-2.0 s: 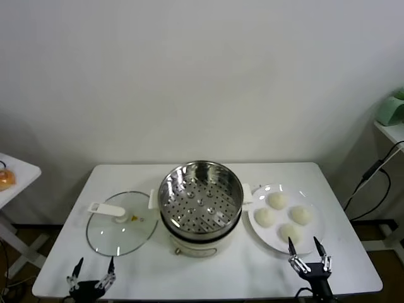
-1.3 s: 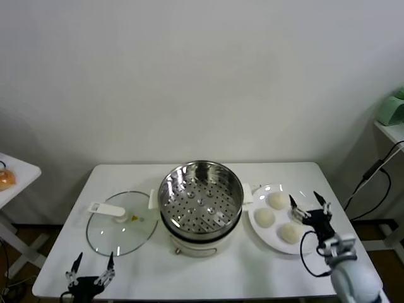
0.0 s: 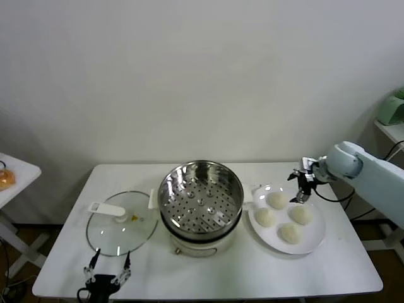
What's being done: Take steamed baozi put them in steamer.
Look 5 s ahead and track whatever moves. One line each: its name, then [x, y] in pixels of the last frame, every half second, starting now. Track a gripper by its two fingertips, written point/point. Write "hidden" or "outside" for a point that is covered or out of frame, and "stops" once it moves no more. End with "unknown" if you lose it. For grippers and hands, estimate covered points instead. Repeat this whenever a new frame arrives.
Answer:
white baozi: [277, 200] [277, 200] [277, 200] [276, 200] [277, 195] [275, 185] [259, 156] [216, 158] [204, 174] [203, 177] [201, 181]
robot's left gripper: [100, 248]/[129, 250] [96, 250]/[125, 252] [93, 253]/[122, 255] [91, 255]/[120, 257] [90, 256]/[120, 258] [88, 255]/[118, 257] [89, 256]/[118, 258] [89, 256]/[119, 259] [89, 259]/[118, 262] stops
robot's right gripper: [288, 183]/[292, 204] [284, 184]/[291, 204] [279, 190]/[285, 209] [278, 191]/[283, 210] [277, 192]/[282, 208] [277, 171]/[283, 188] [242, 145]/[257, 161] [202, 157]/[223, 165] [193, 175]/[214, 177] [190, 183]/[210, 184] [187, 180]/[210, 183]

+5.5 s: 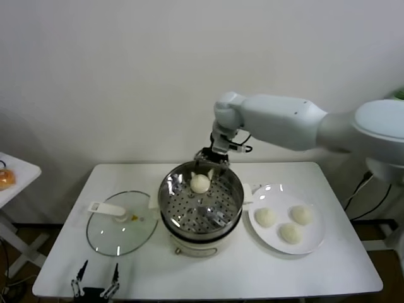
white baozi: [264, 217] [264, 217] [264, 217] [264, 217] [264, 217] [264, 215] [269, 207] [260, 183] [227, 174] [197, 183] [185, 192]
robot's right gripper: [206, 165]/[228, 176] [258, 169]/[271, 191] [275, 194]/[281, 217] [268, 203]/[272, 225] [266, 205]/[269, 226] [264, 208]/[267, 225] [269, 199]/[273, 216] [263, 168]/[269, 186] [219, 162]/[226, 182] [191, 175]/[196, 194] [180, 186]/[185, 205]

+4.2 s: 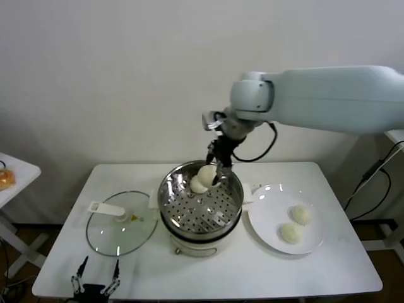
white baozi: [208, 175] [190, 188] [184, 193] [182, 197] [180, 201] stops
white baozi: [290, 233] [290, 233] [290, 233] [290, 233] [290, 233] [290, 233] [290, 233] [290, 233] [288, 223] [286, 211] [268, 199]
robot's right gripper: [204, 168]/[210, 188] [185, 180]/[191, 198] [178, 190]/[183, 208] [177, 187]/[184, 209] [227, 172]/[237, 194] [282, 192]/[294, 215] [292, 211]/[303, 234] [290, 219]/[299, 242] [289, 222]/[296, 243] [287, 217]/[294, 235] [262, 173]/[275, 191]

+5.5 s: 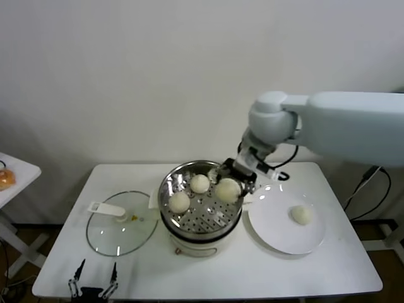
white baozi: [228, 190] [218, 201] [208, 212] [198, 223] stops
white baozi: [302, 215] [302, 215] [302, 215] [302, 215] [302, 215] [302, 215] [302, 214] [301, 214] [301, 213] [294, 199] [262, 181]
robot's left gripper: [85, 258]/[115, 261] [84, 259]/[115, 261] [83, 260]/[113, 262] [82, 260]/[112, 262] [84, 260]/[114, 263] [84, 263]/[114, 266] [84, 265]/[114, 268] [83, 266]/[113, 269] [82, 265]/[113, 268] [82, 264]/[112, 267] [84, 259]/[114, 263]
robot's right gripper: [216, 187]/[238, 201] [195, 213]/[219, 218] [186, 220]/[211, 223] [200, 204]/[227, 209] [259, 183]/[278, 202] [292, 192]/[305, 213] [300, 204]/[311, 225] [301, 205]/[310, 225] [302, 205]/[309, 221] [295, 193]/[302, 208] [263, 169]/[270, 187]

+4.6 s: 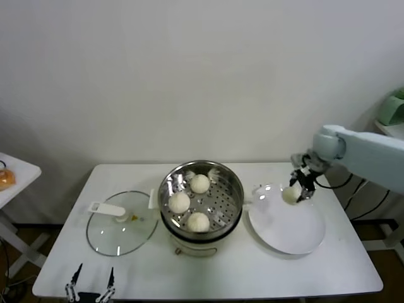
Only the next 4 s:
white baozi: [292, 195] [255, 177] [230, 187] [226, 193] [223, 199] stops
robot's left gripper: [82, 263]/[113, 266] [84, 259]/[114, 262] [83, 258]/[114, 261] [82, 259]/[113, 262] [80, 258]/[111, 261] [83, 257]/[113, 260] [89, 255]/[120, 259] [92, 252]/[122, 257] [92, 252]/[123, 256]
robot's right gripper: [291, 187]/[298, 203] [256, 169]/[263, 186] [230, 178]/[237, 195] [223, 187]/[230, 204] [219, 185]/[229, 206] [226, 160]/[231, 184] [242, 139]/[233, 163] [262, 131]/[241, 150] [300, 185]/[274, 193]

